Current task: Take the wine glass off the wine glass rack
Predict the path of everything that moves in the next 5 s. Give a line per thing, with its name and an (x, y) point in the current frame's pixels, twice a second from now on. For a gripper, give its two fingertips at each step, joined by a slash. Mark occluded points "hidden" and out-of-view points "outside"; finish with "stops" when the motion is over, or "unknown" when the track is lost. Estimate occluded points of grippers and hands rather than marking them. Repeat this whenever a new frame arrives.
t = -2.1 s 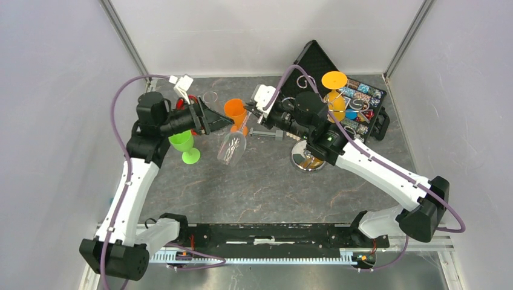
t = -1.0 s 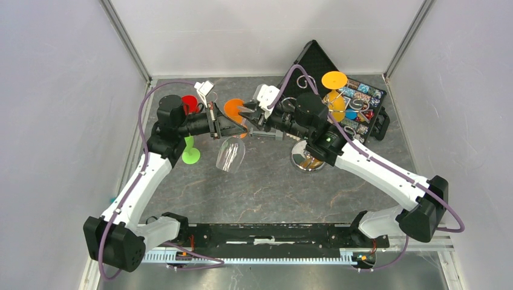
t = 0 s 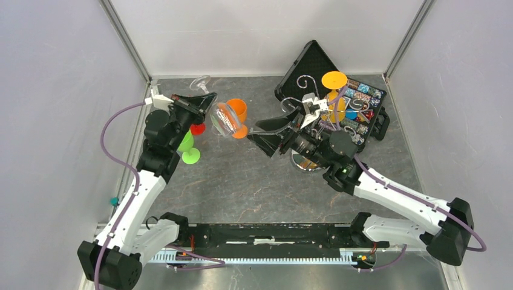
clear wine glass: (219, 111) (206, 107) (203, 106) (200, 106) (198, 106) (203, 104) (217, 101) (232, 111) hidden hidden (229, 151)
robot's left gripper: (215, 93)/(215, 93) (195, 87)/(195, 87) (194, 90)/(194, 90) (190, 89)/(190, 89) (187, 91)/(187, 91) (190, 100)/(186, 90) (185, 114)/(189, 102) (153, 115)/(168, 106) (150, 120)/(168, 107) (141, 125)/(159, 110) (133, 130)/(150, 113)
robot's right gripper: (248, 134)/(256, 122) (227, 129)/(233, 126) (218, 123)/(222, 123) (209, 120)/(212, 120) (210, 118)/(210, 118) (212, 112)/(212, 112) (223, 113)/(223, 113) (241, 137)/(241, 137) (235, 157)/(235, 157) (235, 162)/(235, 162) (234, 163)/(234, 163)

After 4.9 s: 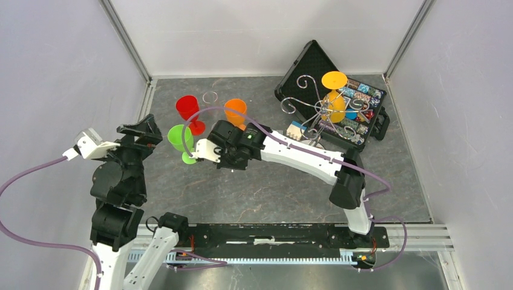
clear wine glass: (230, 152) (226, 148) (226, 145) (225, 143) (225, 143) (225, 142) (225, 141) (224, 141) (222, 140) (218, 141) (214, 142)
robot's left gripper: (132, 130)/(150, 114) (134, 129)/(152, 113) (137, 129)/(155, 112) (138, 129)/(155, 113) (143, 131)/(161, 115) (183, 133)/(200, 124) (208, 139)/(221, 133) (213, 137)/(219, 135) (215, 130)/(215, 130) (208, 132)/(208, 132) (205, 132)/(205, 132)
robot's right gripper: (236, 164)/(236, 164) (231, 160)/(231, 159) (225, 154)/(225, 148) (221, 145)/(222, 139) (218, 141)/(222, 126) (234, 113)/(245, 98) (255, 111)/(268, 97) (263, 111)/(278, 97) (272, 105)/(287, 92) (284, 97)/(301, 85) (310, 77)/(333, 66)

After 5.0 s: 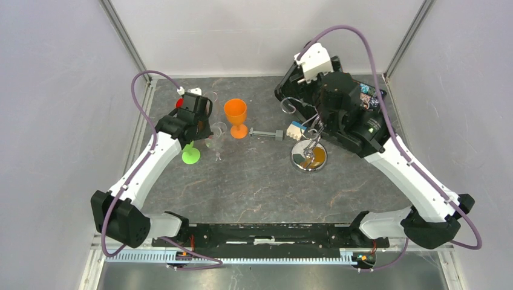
yellow wine glass: hidden (334, 96) (334, 96) (334, 96) (334, 96) (335, 96) (337, 95) (342, 91) (348, 88) (338, 87) (326, 81)
robot's left gripper: (205, 132)/(205, 132) (198, 129)/(208, 127) (188, 126)/(207, 121) (182, 124)/(202, 119) (178, 124)/(200, 118) (177, 124)/(199, 118) (176, 124)/(198, 118) (176, 124)/(198, 119) (176, 124)/(198, 119) (175, 124)/(198, 118) (172, 124)/(196, 117)
robot's right gripper: (306, 80)/(328, 70) (340, 60)/(362, 56) (343, 75)/(357, 79) (341, 75)/(349, 79) (342, 76)/(349, 80) (343, 77)/(350, 81) (340, 77)/(344, 80) (344, 77)/(344, 77) (354, 74)/(354, 74) (345, 77)/(345, 77) (332, 74)/(332, 74)

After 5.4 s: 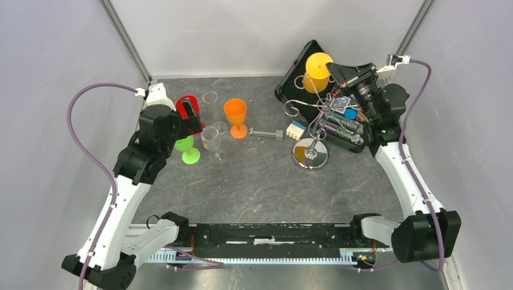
yellow wine glass: (317, 73) (308, 72) (295, 81) (275, 103) (262, 106) (248, 107) (224, 109) (231, 131) (236, 141) (237, 144) (237, 145)
robot's left gripper: (173, 122)/(197, 115) (201, 115)/(222, 112) (245, 96)/(251, 97) (250, 104)/(248, 106) (242, 115)/(242, 115) (232, 114)/(232, 114) (219, 113)/(219, 113) (240, 133)/(240, 133) (249, 138)/(249, 138) (248, 143)/(248, 143) (240, 137)/(249, 140)
robot's right gripper: (329, 65)/(329, 65) (331, 54)/(331, 54) (325, 92)/(325, 92) (310, 103)/(310, 103) (307, 103)/(307, 103) (300, 105)/(292, 100) (300, 103)/(307, 100) (304, 104)/(315, 103) (307, 105)/(318, 104) stops

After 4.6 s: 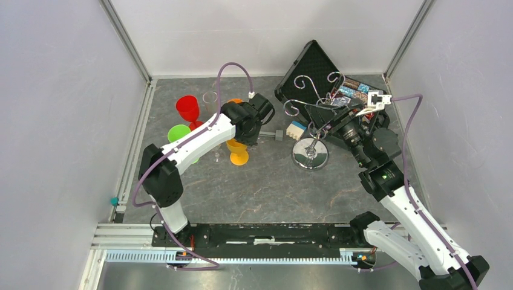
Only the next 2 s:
robot's left gripper: (247, 143)/(247, 144) (233, 130)/(251, 135) (190, 116)/(218, 117) (133, 142)/(159, 139) (125, 157)/(149, 153)
robot's right gripper: (308, 104)/(319, 104) (309, 105)/(321, 104) (340, 98)/(364, 98) (411, 123)/(440, 136) (428, 138)/(456, 154)

